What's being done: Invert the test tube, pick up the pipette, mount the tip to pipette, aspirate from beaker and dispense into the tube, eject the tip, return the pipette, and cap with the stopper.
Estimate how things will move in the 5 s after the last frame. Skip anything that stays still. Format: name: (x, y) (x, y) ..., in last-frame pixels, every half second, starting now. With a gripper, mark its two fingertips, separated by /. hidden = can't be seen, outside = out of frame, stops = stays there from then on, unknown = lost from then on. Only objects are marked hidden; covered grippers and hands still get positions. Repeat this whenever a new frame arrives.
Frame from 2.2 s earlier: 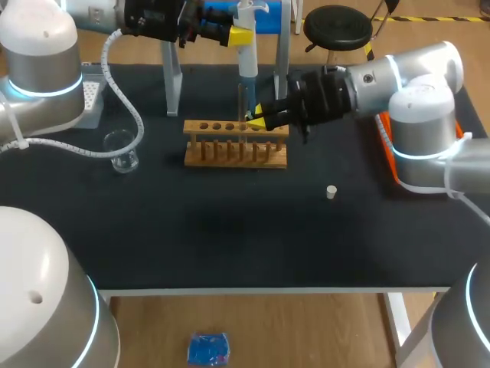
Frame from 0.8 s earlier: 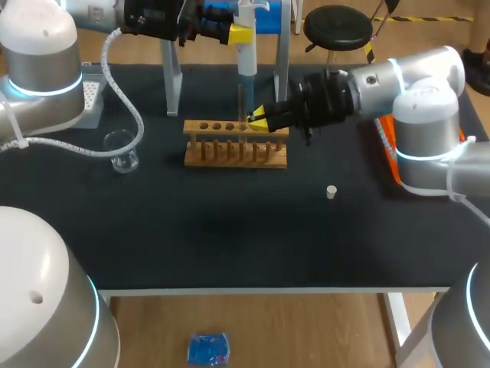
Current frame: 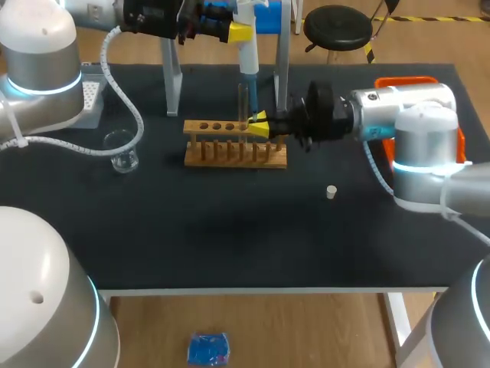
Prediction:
white and blue pipette: (248, 41) (248, 41) (247, 38) (247, 36) (247, 38) (247, 42) (231, 45) (192, 45) (139, 48) (110, 62) (103, 67)
blue pipette tip: (255, 122) (254, 122) (254, 119) (254, 117) (253, 118) (253, 123) (238, 125) (201, 124) (154, 125) (129, 134) (124, 139)
robot's left gripper: (255, 23)/(254, 31) (255, 23)/(254, 30) (255, 20)/(253, 27) (255, 18)/(253, 26) (255, 17)/(253, 25) (255, 27)/(254, 34) (255, 26)/(254, 34) (221, 25)/(219, 33) (142, 29)/(139, 38) (114, 45)/(111, 53) (107, 51)/(104, 58)
robot's right gripper: (245, 127)/(245, 125) (244, 127)/(244, 125) (245, 123)/(245, 121) (245, 119)/(245, 117) (246, 116)/(245, 114) (256, 127)/(252, 104) (291, 158)/(283, 125) stops

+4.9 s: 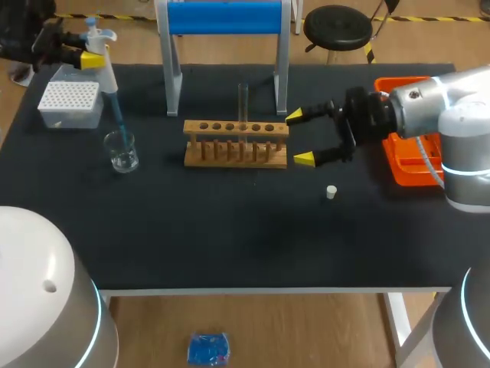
robot's right gripper: (291, 159)/(283, 125) (291, 159)/(283, 125) (291, 159)/(283, 125) (292, 159)/(283, 125) (243, 173)/(240, 140) (176, 180)/(180, 149) (137, 185)/(146, 153) (134, 183)/(148, 152) (145, 179)/(159, 148) (149, 177)/(162, 147) (149, 177)/(163, 147)

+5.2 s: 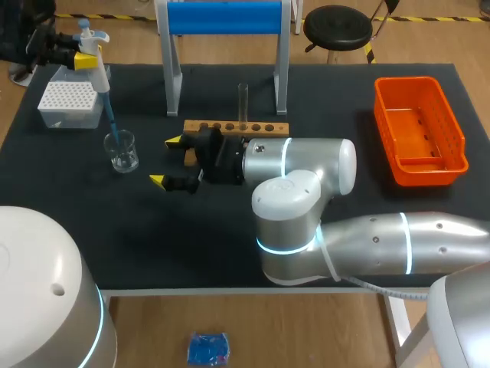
white and blue pipette: (98, 68) (99, 74) (101, 79) (102, 84) (103, 89) (104, 92) (105, 94) stops
blue pipette tip: (116, 137) (117, 140) (118, 142) (119, 144) (120, 147) (121, 150) (123, 153) stops
robot's left gripper: (101, 51)/(98, 59) (98, 56)/(96, 64) (101, 64)/(98, 72) (106, 69)/(104, 77) (106, 75)/(104, 83) (107, 76)/(106, 84) (108, 79)/(107, 86) stops
robot's right gripper: (149, 177)/(163, 147) (149, 177)/(163, 147) (149, 177)/(163, 147) (149, 177)/(163, 147) (149, 177)/(163, 147) (149, 177)/(163, 147) (149, 177)/(163, 147) (149, 177)/(163, 147) (149, 177)/(163, 147) (149, 169)/(163, 138) (158, 118)/(176, 84)

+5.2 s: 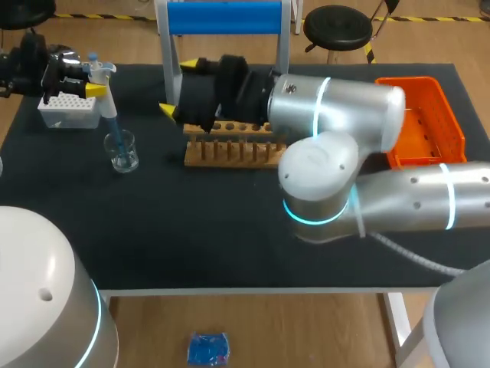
robot's right gripper: (159, 105)/(177, 69) (168, 72)/(178, 30) (163, 62)/(162, 23) (160, 57)/(150, 23) (147, 56)/(140, 26) (127, 40)/(125, 35) (100, 44)/(100, 44) (91, 50)/(91, 50) (90, 57)/(90, 57) stops

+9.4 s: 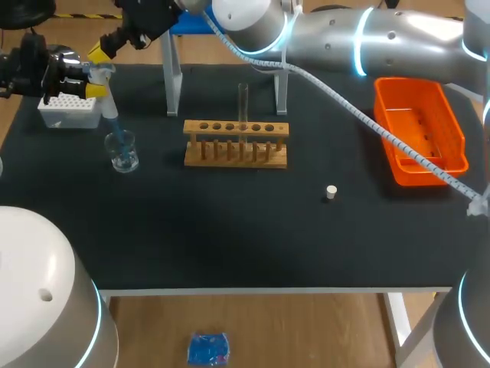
robot's right gripper: (89, 62)/(89, 62) (90, 63)/(90, 63) (87, 50)/(86, 44) (127, 32)/(121, 5) (247, 34)/(238, 5) (303, 82)/(292, 51) (272, 106)/(272, 76) (274, 102)/(276, 73) (278, 101)/(278, 72) stops

